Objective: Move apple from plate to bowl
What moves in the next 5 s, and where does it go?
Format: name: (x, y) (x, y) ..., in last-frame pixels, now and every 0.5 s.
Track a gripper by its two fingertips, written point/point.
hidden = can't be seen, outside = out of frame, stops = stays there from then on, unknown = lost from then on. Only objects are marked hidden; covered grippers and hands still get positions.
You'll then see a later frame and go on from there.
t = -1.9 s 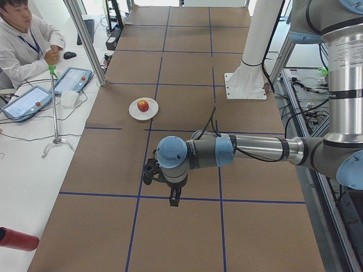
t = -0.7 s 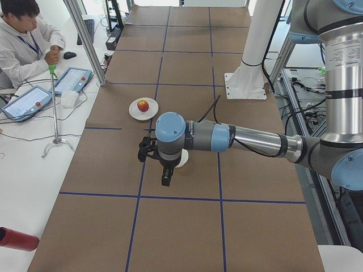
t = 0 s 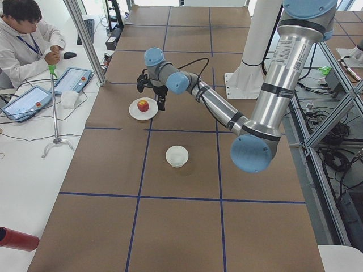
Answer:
red apple: (143, 106) (143, 106) (143, 106) (143, 106) (143, 106) (143, 106) (145, 106) (146, 107) (166, 125) (180, 142) (182, 153)
robot's left gripper: (163, 111)/(165, 97) (156, 105)/(156, 93) (146, 109)/(147, 97) (141, 109)/(142, 98) (143, 111)/(144, 100) (142, 113)/(143, 102) (142, 112)/(143, 103) (144, 112)/(145, 103) (161, 127)/(163, 117) (179, 151)/(182, 140) (179, 160)/(182, 149)

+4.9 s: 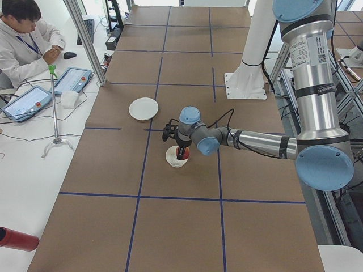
red apple: (183, 152) (180, 154) (178, 155) (176, 157) stops
robot's left gripper: (179, 159)/(182, 148) (177, 162)/(180, 151) (174, 161)/(177, 150) (173, 162)/(177, 148) (172, 154)/(176, 140) (163, 160)/(170, 145) (158, 173)/(166, 156) stops

